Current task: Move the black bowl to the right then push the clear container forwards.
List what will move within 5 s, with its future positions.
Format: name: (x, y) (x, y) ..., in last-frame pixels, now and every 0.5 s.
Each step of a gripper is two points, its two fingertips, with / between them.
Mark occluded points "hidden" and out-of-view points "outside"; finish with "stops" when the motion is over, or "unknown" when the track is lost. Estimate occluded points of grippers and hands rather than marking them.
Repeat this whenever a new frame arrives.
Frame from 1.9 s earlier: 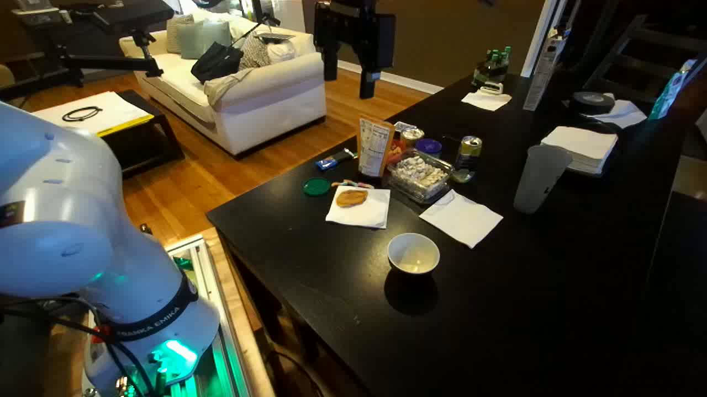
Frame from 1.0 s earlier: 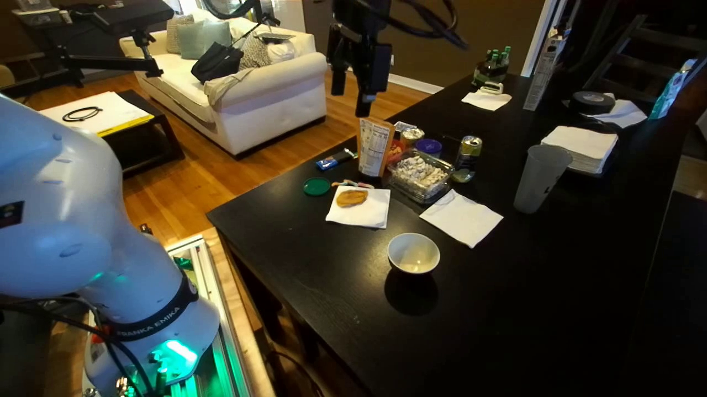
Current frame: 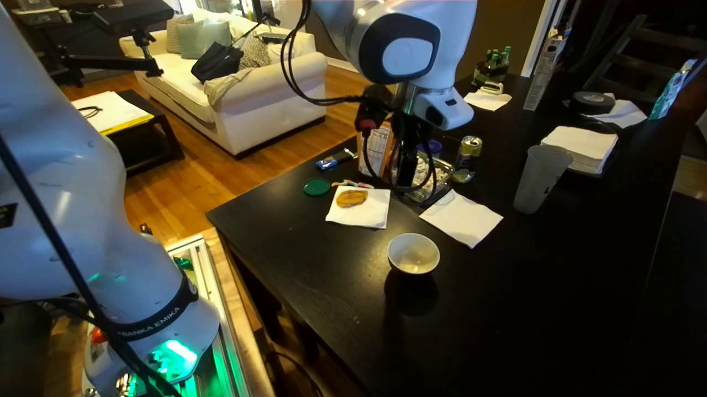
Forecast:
black bowl with white interior: (413, 256) (413, 256) (413, 256) (413, 256) (414, 256) (416, 255) (433, 261) (450, 268) (461, 275) stops
gripper: (400, 194)/(401, 169) (399, 199)/(405, 176) (405, 220)/(420, 199) (419, 238)/(435, 219) (421, 243)/(428, 234) (427, 242)/(428, 240) (445, 248)/(446, 246) (460, 253)/(461, 251) (467, 261)/(469, 258) (471, 254)/(475, 239) (445, 189)/(438, 171)

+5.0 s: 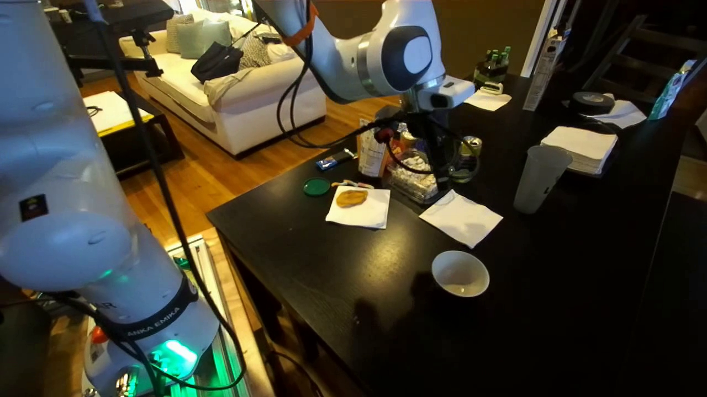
clear container of food: (420, 179) (420, 179) (420, 179) (420, 179) (420, 179) (420, 179) (420, 179) (420, 179) (420, 180) (420, 182) (419, 196)
gripper: (445, 189)/(438, 171) (425, 169)/(414, 150) (419, 156)/(405, 137) (430, 159)/(411, 141) (445, 176)/(425, 160) (444, 183)/(430, 172) (446, 186)/(435, 177) (442, 185)/(437, 180) (438, 185)/(438, 184) (441, 189)/(440, 188) (438, 200)/(438, 199)

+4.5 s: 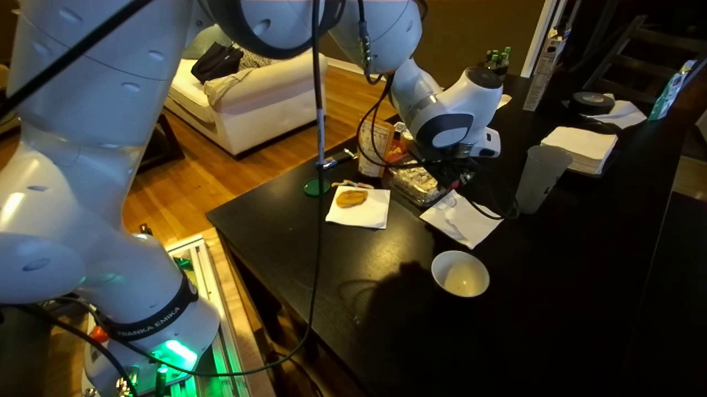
clear container of food: (420, 182) (419, 197) (419, 211) (419, 226) (421, 235) (415, 233) (410, 230) stops
white paper napkin: (462, 219) (470, 225) (478, 230) (485, 235) (489, 235) stops
gripper: (441, 190)/(440, 189) (438, 200)/(437, 200) (434, 216)/(433, 215) (437, 233)/(437, 232) (442, 247)/(441, 247) (436, 240)/(435, 239) (435, 238)/(434, 238) (442, 246)/(437, 244) (455, 218)/(434, 206) (427, 173)/(407, 157) (367, 128)/(352, 116)

